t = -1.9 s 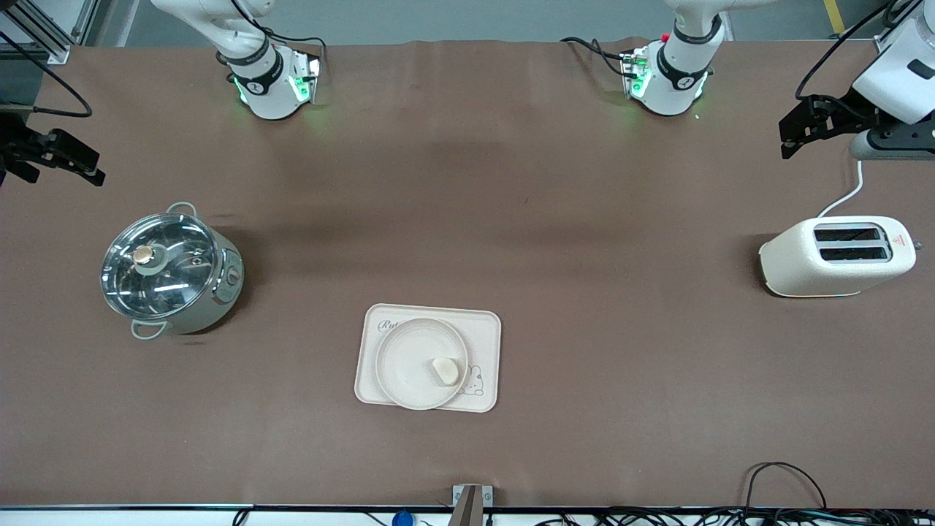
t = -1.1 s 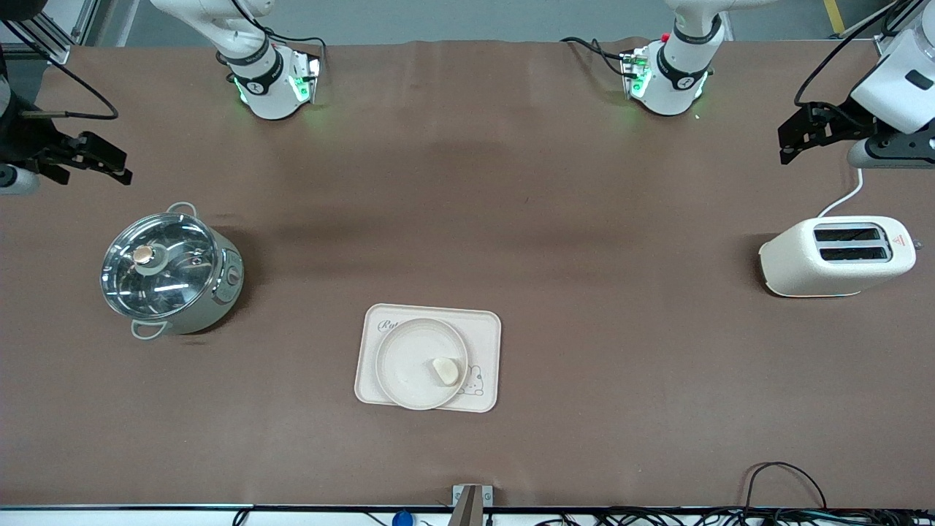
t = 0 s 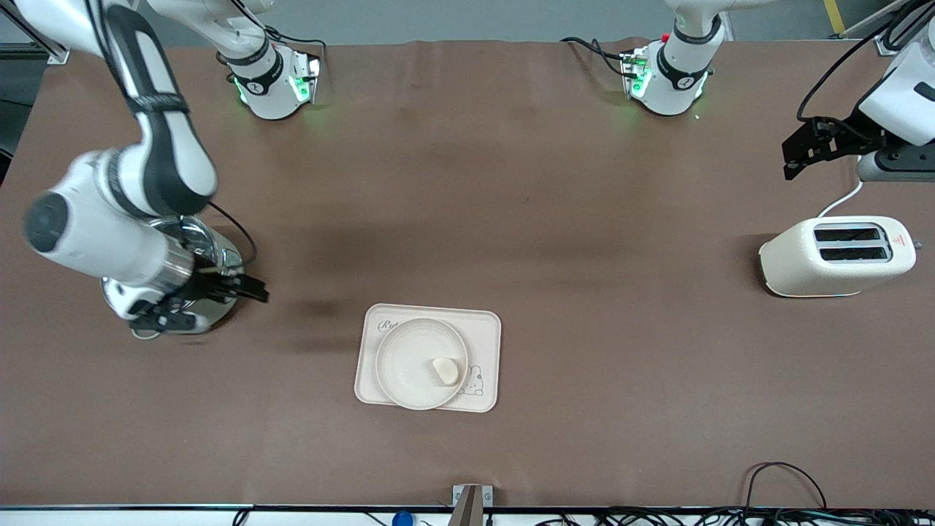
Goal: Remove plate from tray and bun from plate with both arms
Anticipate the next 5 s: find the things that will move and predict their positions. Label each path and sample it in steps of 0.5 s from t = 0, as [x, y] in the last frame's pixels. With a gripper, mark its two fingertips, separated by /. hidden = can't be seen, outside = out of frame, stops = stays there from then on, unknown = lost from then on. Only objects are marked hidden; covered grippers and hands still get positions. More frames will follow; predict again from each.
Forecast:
round cream plate: [421, 364] [421, 364] [421, 364] [422, 364] [425, 369] [431, 373] [439, 338] [441, 290] [442, 266] [446, 254] [446, 254]
small white bun: [446, 371] [446, 371] [446, 371] [446, 371] [449, 376] [456, 382] [465, 348] [466, 299] [466, 273] [469, 259] [469, 259]
robot's left gripper: [789, 175]/[857, 176] [801, 187]/[867, 187] [801, 189]/[867, 189] [802, 192]/[869, 191] [802, 192]/[869, 191] [802, 192]/[868, 191] [801, 192]/[868, 192] [800, 192]/[867, 192] [799, 192]/[866, 192] [793, 192]/[860, 192] [764, 205]/[829, 210]
robot's right gripper: [226, 299]/[266, 299] [312, 345]/[347, 354] [370, 353]/[404, 360] [376, 364]/[398, 368] [383, 371]/[387, 372] [384, 376]/[387, 377] [396, 341]/[399, 341] [393, 291]/[396, 291] [409, 265]/[412, 264] [393, 265]/[406, 263] [338, 269]/[374, 269]

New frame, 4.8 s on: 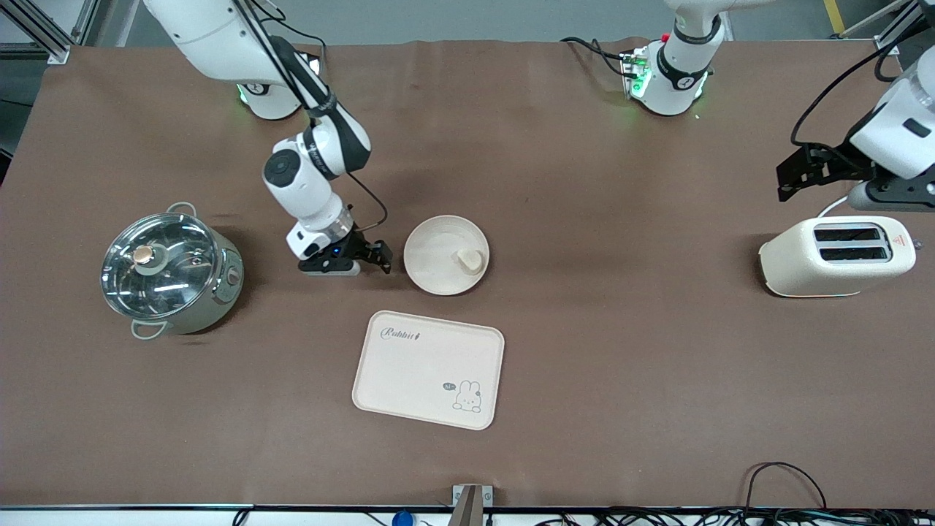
small white bun: [469, 259] [469, 259] [469, 259] hidden hidden hidden hidden hidden hidden [508, 297] hidden
robot's left gripper: [783, 197]/[849, 199] [660, 237]/[717, 240] [529, 259]/[574, 249] [461, 258]/[493, 235] [456, 259]/[480, 235] [455, 264]/[476, 242] [460, 263]/[474, 249] [460, 261]/[467, 254] [454, 257]/[459, 252] [526, 310]/[532, 304] [607, 338]/[612, 332]
robot's right gripper: [356, 271]/[386, 271] [283, 269]/[322, 265] [195, 255]/[243, 252] [111, 245]/[167, 246] [38, 219]/[100, 225] [23, 201]/[86, 207] [29, 192]/[92, 199] [33, 185]/[95, 193] [31, 185]/[93, 193] [31, 183]/[93, 191] [29, 175]/[92, 183]

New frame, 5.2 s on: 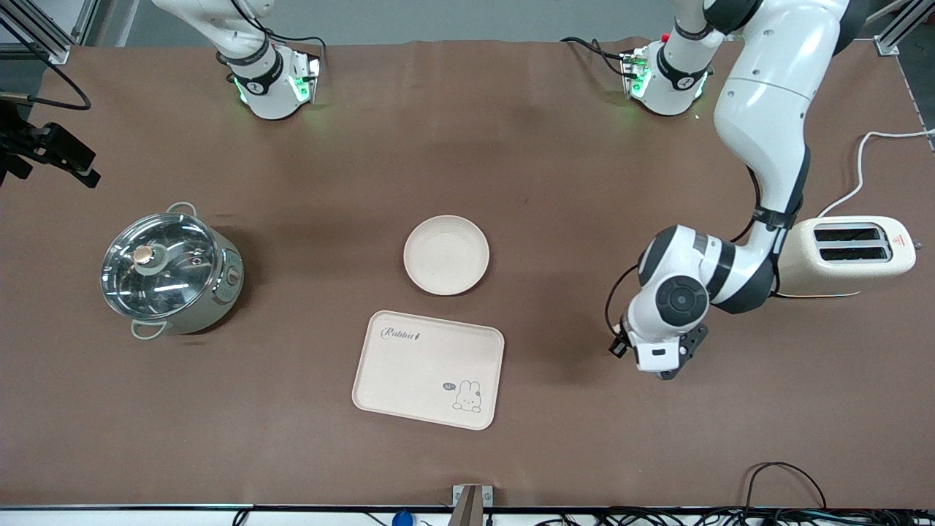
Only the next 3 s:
robot's left gripper: [622, 338]/[627, 332] [659, 350]/[665, 343] [661, 365]/[679, 342] [686, 359]/[723, 332] [737, 304]/[793, 288] [760, 217]/[826, 211] [763, 163]/[826, 164]
robot's right gripper: [31, 174]/[93, 182] [31, 173]/[94, 181] [31, 172]/[94, 180] [35, 171]/[97, 179] [58, 169]/[117, 175] stops

